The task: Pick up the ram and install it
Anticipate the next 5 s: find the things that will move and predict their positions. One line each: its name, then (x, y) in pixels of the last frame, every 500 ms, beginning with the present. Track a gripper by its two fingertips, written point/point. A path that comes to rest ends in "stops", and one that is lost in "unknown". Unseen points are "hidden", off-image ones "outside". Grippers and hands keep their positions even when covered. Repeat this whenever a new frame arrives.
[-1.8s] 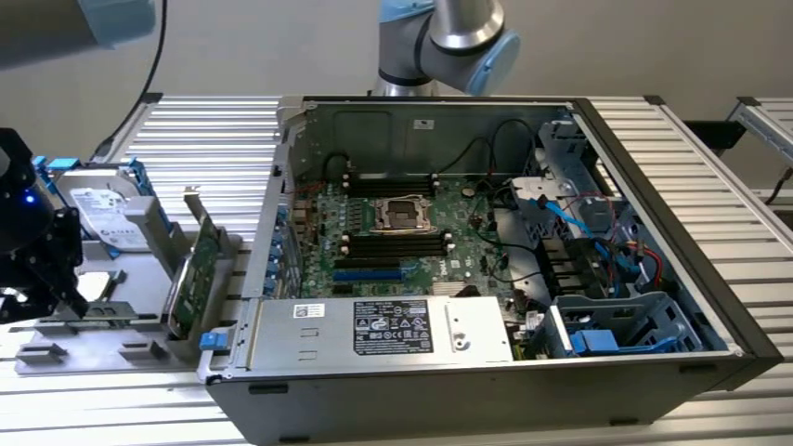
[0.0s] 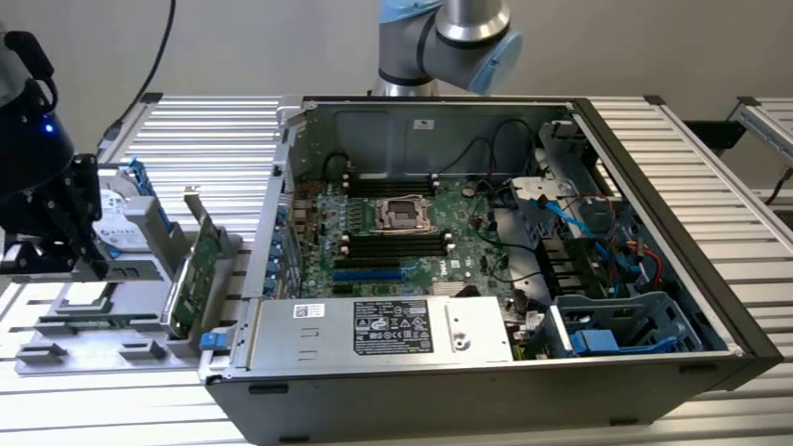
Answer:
green RAM stick: (74, 270) (82, 258) (92, 244) (107, 232) (128, 224) (157, 220) (183, 216) (208, 212) (231, 207) (249, 201) (268, 195)
gripper: (94, 273)/(92, 276) (93, 259)/(92, 262) (103, 246)/(101, 250) (118, 235)/(116, 238) (142, 227)/(141, 231) (170, 223)/(169, 226) (197, 219)/(196, 222) (222, 215)/(221, 218) (245, 210)/(244, 213) (265, 205)/(265, 208) (283, 198)/(283, 201)

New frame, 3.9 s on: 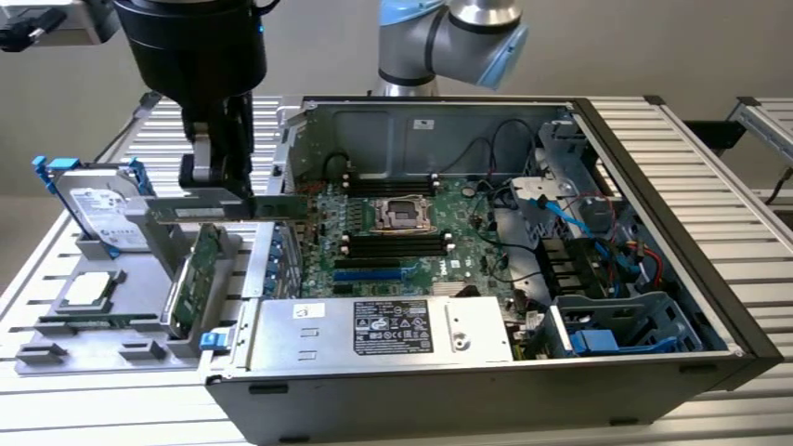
green RAM stick: (227, 208) (246, 202) (265, 196) (283, 190) (302, 183) (318, 177) (334, 170) (348, 163) (360, 156) (370, 150) (380, 144)
gripper: (240, 211)/(240, 214) (261, 206)/(261, 209) (279, 200)/(279, 203) (296, 193)/(296, 196) (312, 186)/(312, 189) (327, 179)/(327, 182) (342, 172)/(342, 175) (356, 166)/(356, 168) (368, 158)/(368, 161) (379, 151)/(379, 153) (390, 144)/(390, 146)

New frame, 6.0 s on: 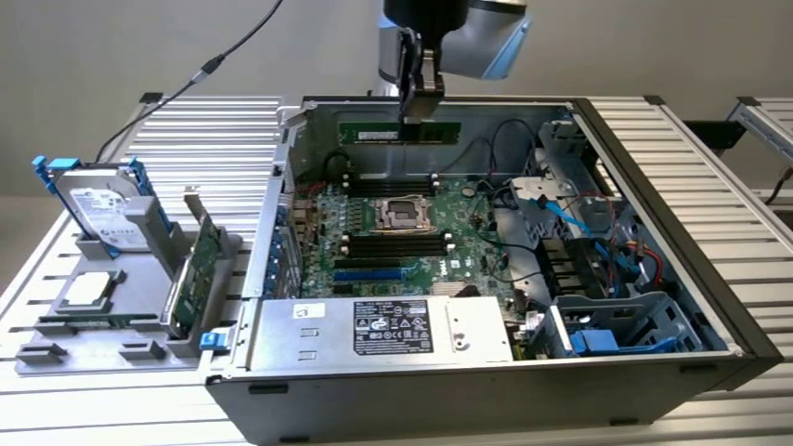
green RAM stick: (399, 133) (399, 138) (399, 143) (399, 148) (400, 154) (400, 160) (400, 164) (400, 165) (400, 166) (400, 167) (400, 174)
gripper: (406, 134)/(406, 136) (406, 137)/(406, 139) (406, 142)/(406, 144) (405, 149)/(406, 151) (406, 155)/(406, 157) (406, 161)/(406, 163) (405, 167)/(406, 168) (405, 167)/(405, 169) (405, 167)/(405, 169) (405, 167)/(405, 169) (405, 176)/(405, 178)

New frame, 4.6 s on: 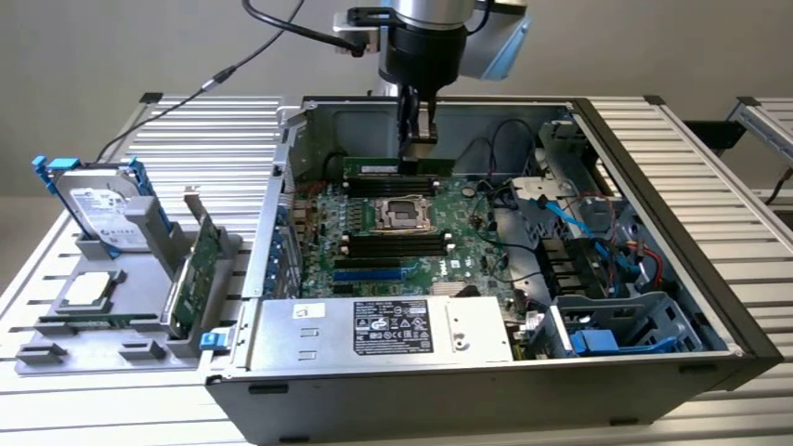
green RAM stick: (400, 167) (400, 176) (400, 184) (400, 192) (400, 198) (399, 204) (399, 211) (399, 217) (398, 222) (398, 228) (398, 232)
gripper: (405, 168)/(405, 170) (405, 178)/(405, 180) (405, 187)/(405, 189) (405, 195)/(405, 197) (405, 202)/(405, 204) (404, 208)/(405, 210) (404, 213)/(404, 215) (404, 218)/(404, 221) (403, 223)/(404, 226) (403, 229)/(404, 231) (403, 233)/(403, 235)

